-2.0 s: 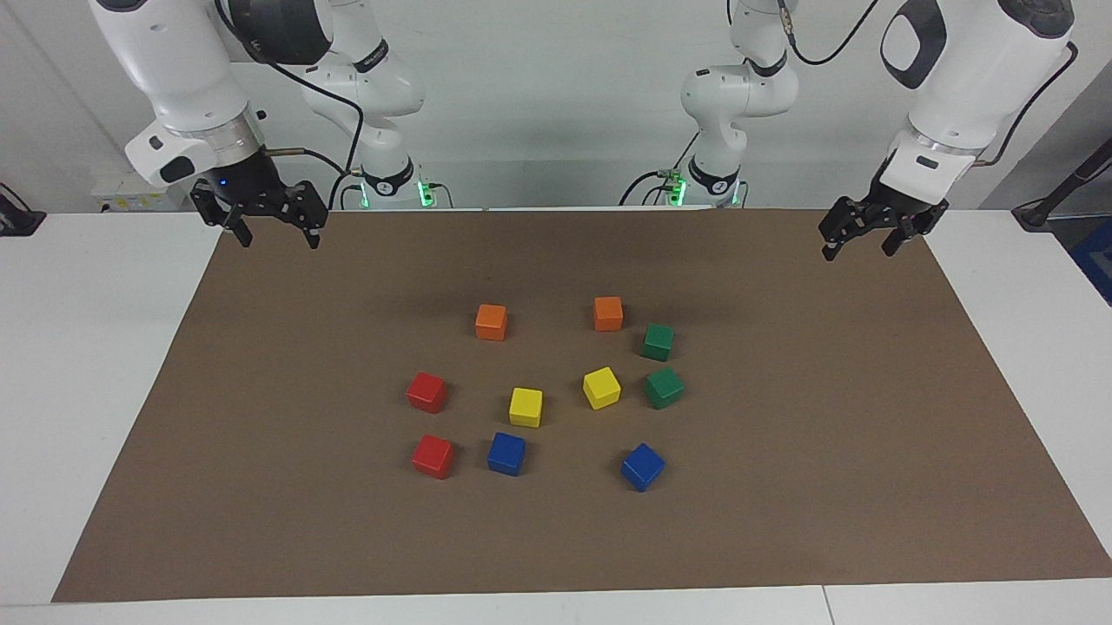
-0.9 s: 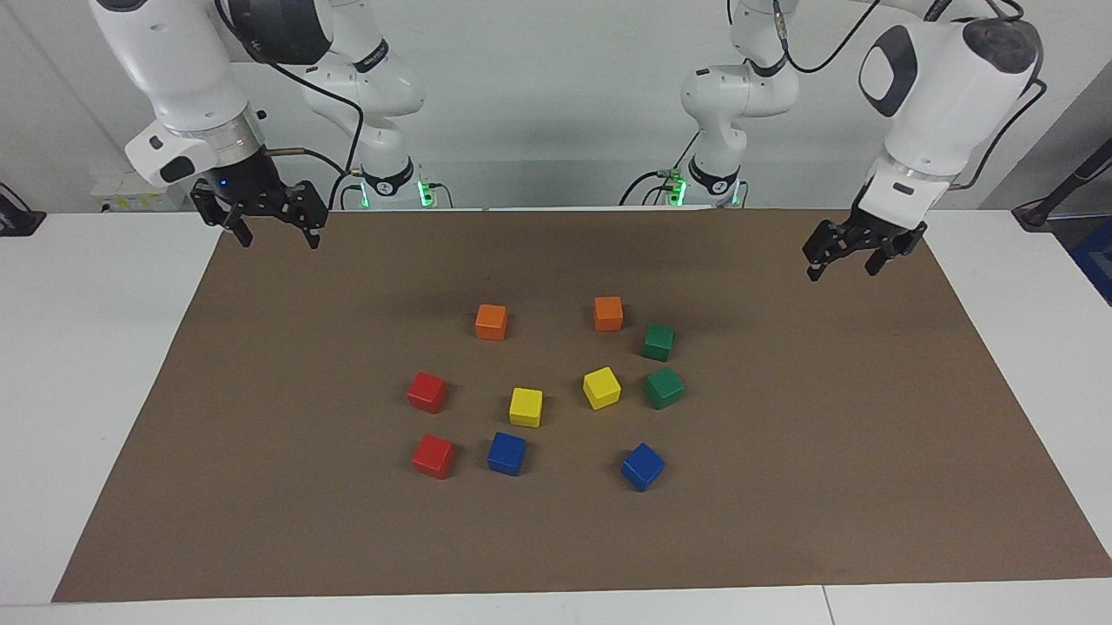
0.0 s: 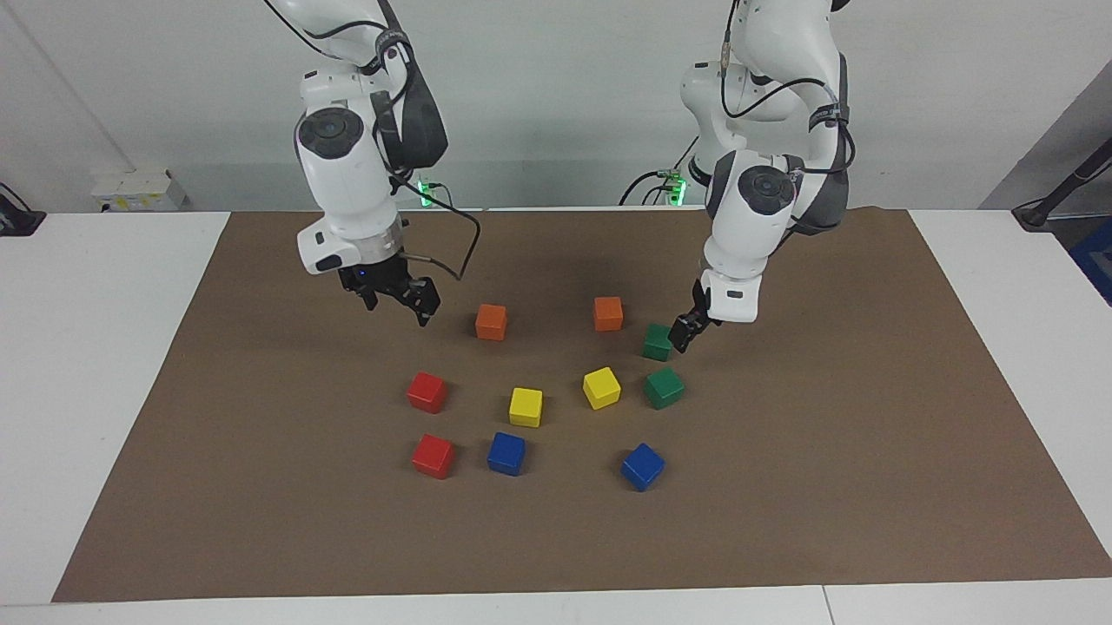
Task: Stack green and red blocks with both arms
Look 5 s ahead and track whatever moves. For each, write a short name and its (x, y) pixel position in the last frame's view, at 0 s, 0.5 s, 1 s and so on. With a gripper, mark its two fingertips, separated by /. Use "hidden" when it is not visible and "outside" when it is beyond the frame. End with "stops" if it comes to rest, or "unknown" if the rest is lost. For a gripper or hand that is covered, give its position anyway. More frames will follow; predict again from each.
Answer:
red block: (426, 391) (426, 391) (425, 392) (422, 393) (392, 389) (323, 380) (292, 385) (297, 395) stops
green block: (657, 342) (657, 342) (657, 342) (657, 342) (657, 342) (657, 342) (658, 340) (808, 343) (834, 362) (823, 368) (820, 370)
robot's left gripper: (683, 350)/(716, 324) (680, 353)/(699, 319) (678, 357)/(693, 322) (668, 362)/(683, 327) (657, 361)/(672, 326) (655, 360)/(667, 332) (666, 346)/(681, 329) (794, 348)/(819, 342) (818, 368)/(844, 365) (810, 374)/(836, 372) (808, 376)/(834, 374)
robot's right gripper: (376, 309)/(424, 324) (390, 353)/(434, 369) (400, 378)/(442, 395) (412, 388)/(440, 399) (416, 389)/(440, 398) (313, 382)/(342, 383) (287, 397)/(316, 397) (280, 399)/(323, 400) (274, 387)/(328, 387) (356, 388)/(407, 402) (394, 428)/(443, 446)

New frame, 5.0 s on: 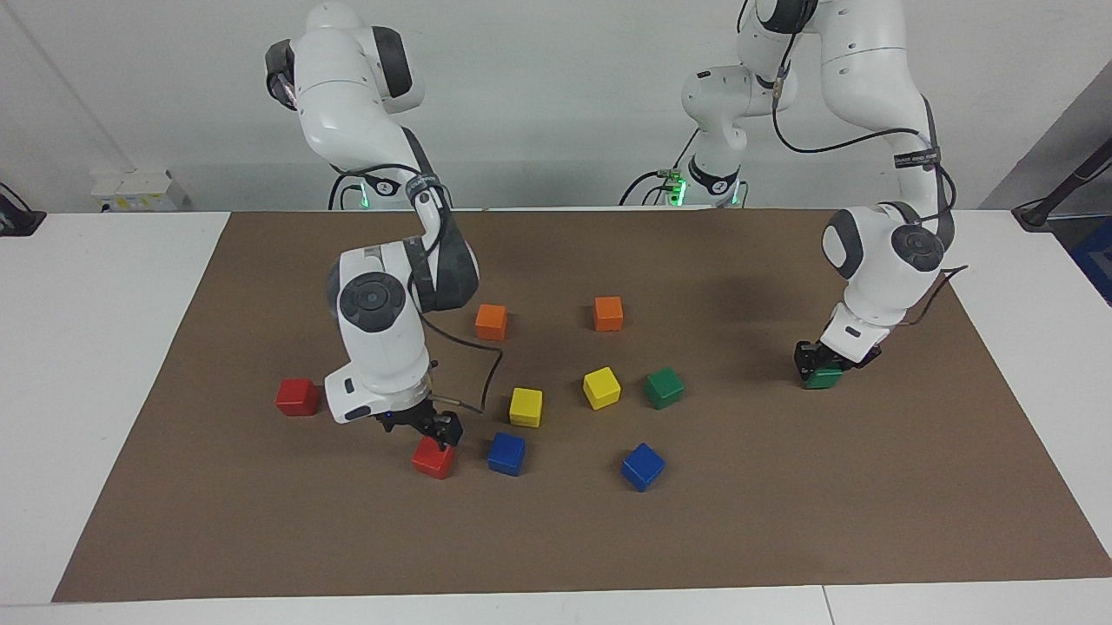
red block: (433, 455) (433, 458) (432, 458) (431, 459) (406, 450) (314, 410) (286, 394) stops
green block: (664, 387) (664, 387) (664, 387) (664, 387) (664, 387) (665, 389) (676, 382) (730, 355) (822, 349) (851, 353) (844, 356)
robot's left gripper: (808, 376)/(834, 374) (802, 377)/(848, 374) (747, 382)/(791, 364) (670, 408)/(710, 385) (657, 412)/(693, 388) (650, 407)/(685, 383) (664, 398)/(685, 384) (751, 356)/(778, 345) (832, 350)/(861, 349) (827, 364)/(856, 363) (826, 361)/(853, 360)
robot's right gripper: (395, 430)/(444, 447) (401, 446)/(449, 462) (415, 455)/(460, 470) (427, 460)/(455, 470) (411, 456)/(439, 464) (299, 415)/(330, 415) (278, 399)/(309, 398) (278, 398)/(308, 398) (269, 395)/(318, 395) (255, 365)/(311, 364) (253, 278)/(315, 274)

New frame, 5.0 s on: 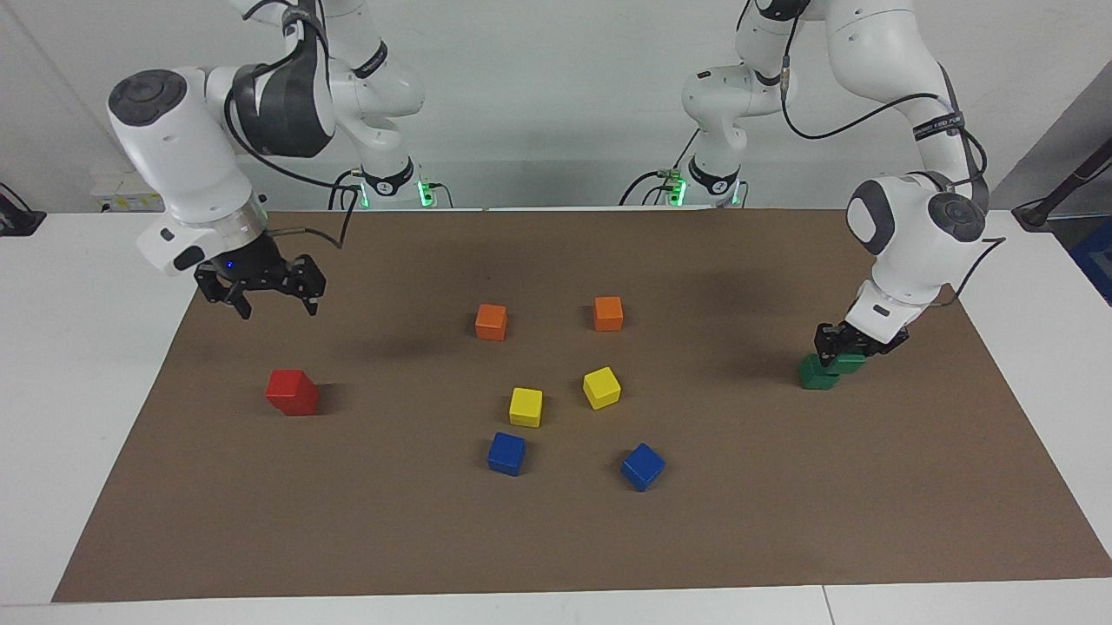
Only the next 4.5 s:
robot's left gripper: (826, 361)/(854, 360) (820, 362)/(847, 361) (816, 362)/(848, 360) (821, 347)/(870, 344) (847, 257)/(902, 254) (823, 252)/(878, 250) (828, 253)/(882, 249) (836, 246)/(892, 242) stops
robot's right gripper: (254, 285)/(316, 280) (251, 250)/(313, 247) (251, 253)/(313, 251) (259, 257)/(321, 255) (257, 257)/(319, 255) (256, 248)/(319, 246) (254, 255)/(317, 252) stops

